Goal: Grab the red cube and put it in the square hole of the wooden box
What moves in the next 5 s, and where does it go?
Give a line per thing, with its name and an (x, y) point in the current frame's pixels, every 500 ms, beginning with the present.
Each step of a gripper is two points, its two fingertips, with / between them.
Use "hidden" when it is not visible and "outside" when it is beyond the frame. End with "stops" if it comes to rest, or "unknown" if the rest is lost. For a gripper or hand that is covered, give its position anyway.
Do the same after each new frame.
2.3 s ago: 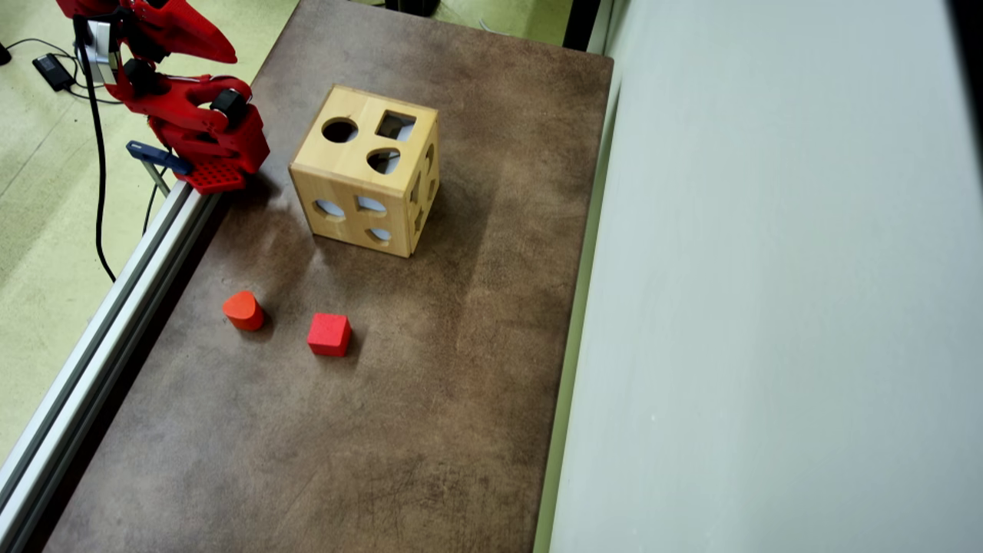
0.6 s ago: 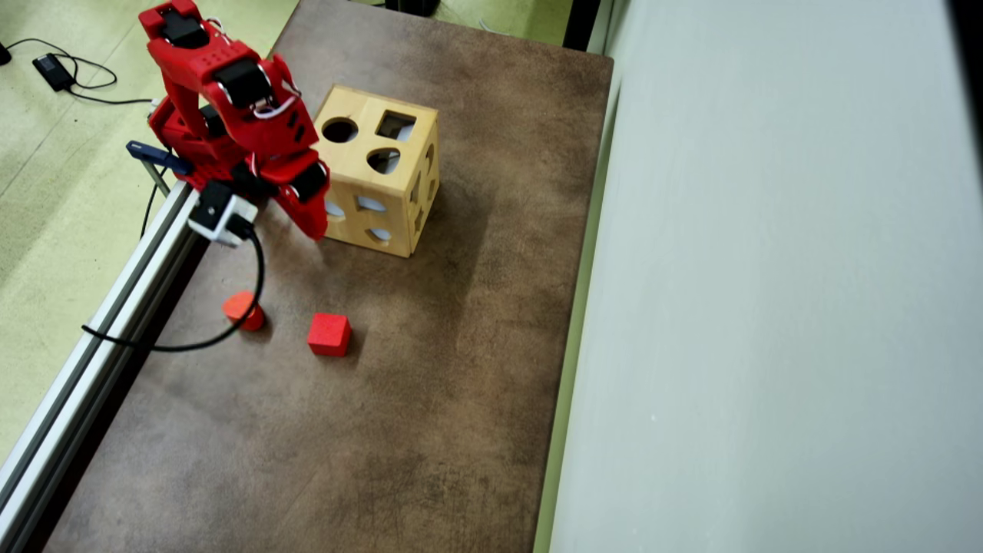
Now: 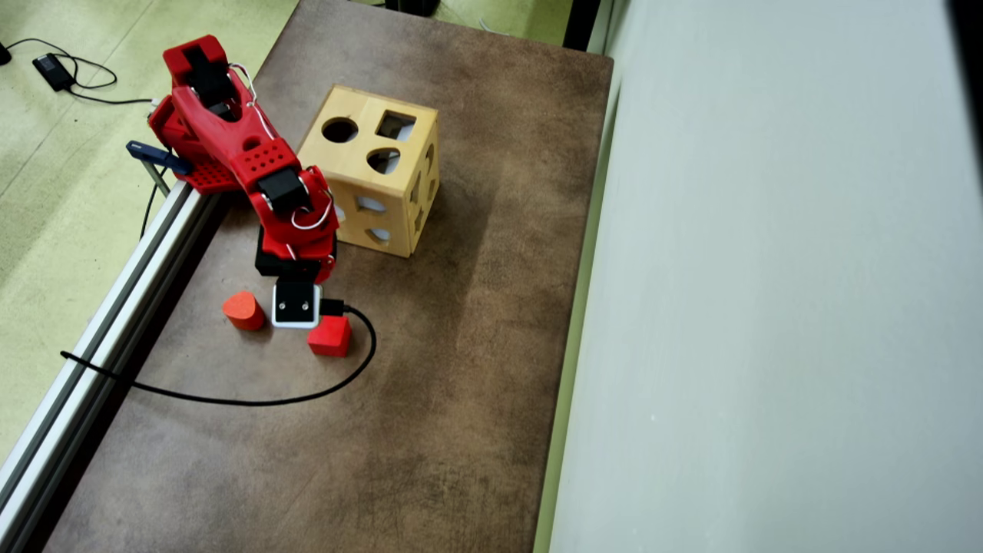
red cube: (329, 335) (329, 335) (329, 335) (329, 335) (329, 335) (339, 335) (339, 335) (336, 338) (318, 339) (284, 244) (336, 200)
gripper: (319, 279)/(316, 279) (298, 292)/(270, 285) (301, 320)/(252, 307) (306, 329)/(258, 316) (312, 344)/(264, 332) (331, 335)/(282, 327) (332, 334)/(290, 328) (332, 334)/(309, 330) (314, 343)/(290, 338) (288, 245)/(267, 235) (334, 209)/(310, 203)

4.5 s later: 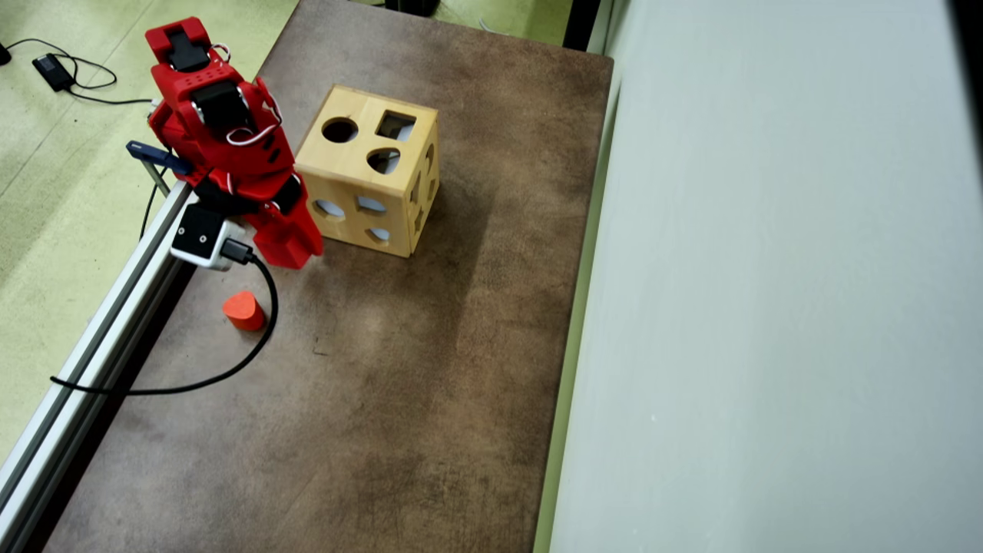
red cube: (284, 244) (336, 200) (362, 161) (374, 121) (384, 108) (392, 114) (396, 117) (389, 112) (382, 107) (386, 109) (391, 111)
gripper: (288, 245)/(267, 235) (334, 209)/(310, 203) (367, 159)/(343, 156) (367, 122)/(345, 115) (384, 121)/(361, 115) (383, 122)/(361, 115) (392, 131)/(371, 124) (380, 130)/(359, 120) (371, 113)/(349, 105) (371, 113)/(349, 105) (386, 113)/(365, 106)

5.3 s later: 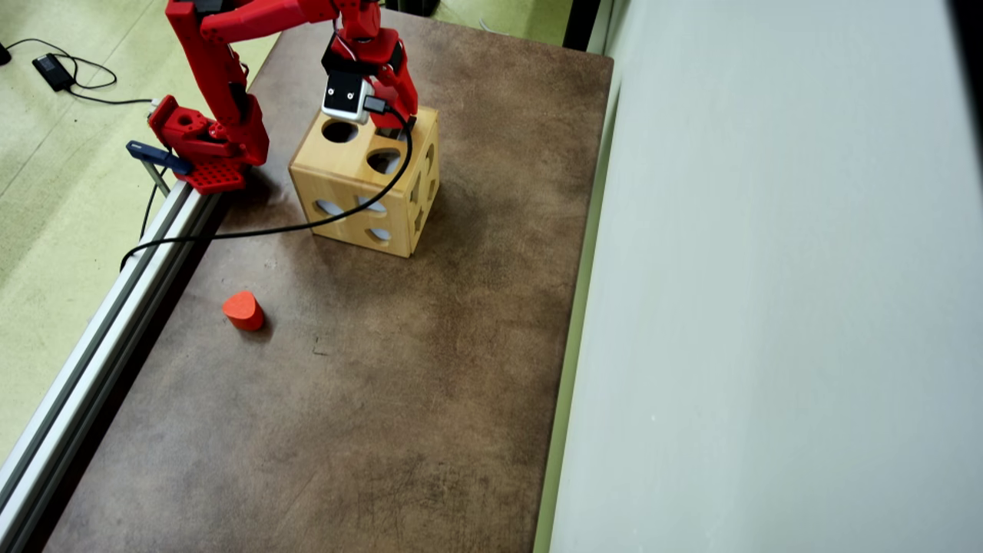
gripper: (386, 114)/(365, 108) (385, 121)/(364, 113) (385, 122)/(364, 115) (386, 117)/(364, 110) (386, 118)/(364, 111) (386, 118)/(364, 111) (385, 123)/(362, 115) (385, 122)/(359, 113) (383, 111)/(358, 104) (375, 133)/(375, 133) (401, 141)/(401, 141)

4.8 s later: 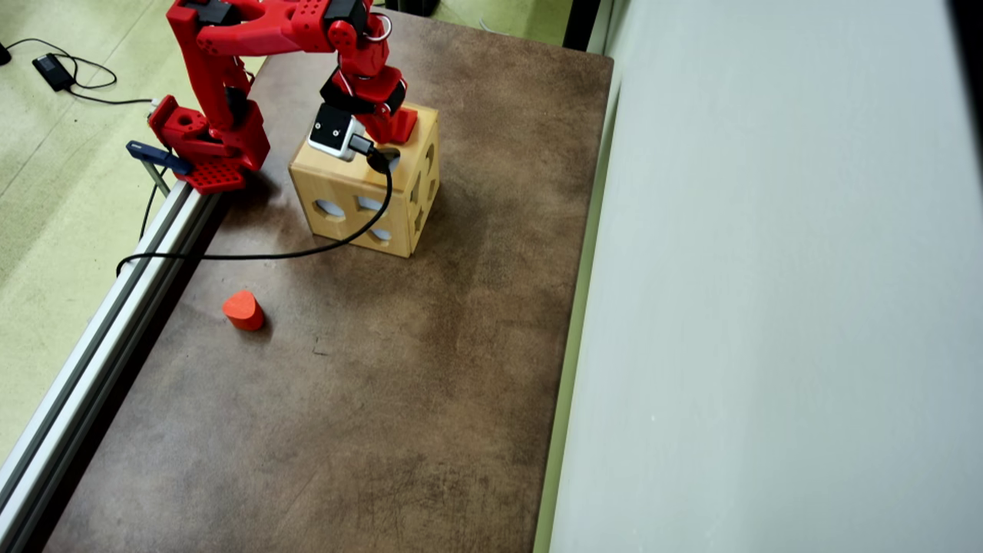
gripper: (386, 149)/(385, 149) (402, 139)/(401, 139) (395, 149)/(393, 148) (329, 77)/(324, 77) (243, 48)/(243, 53) (244, 49)/(244, 49) (238, 57)/(238, 57) stops

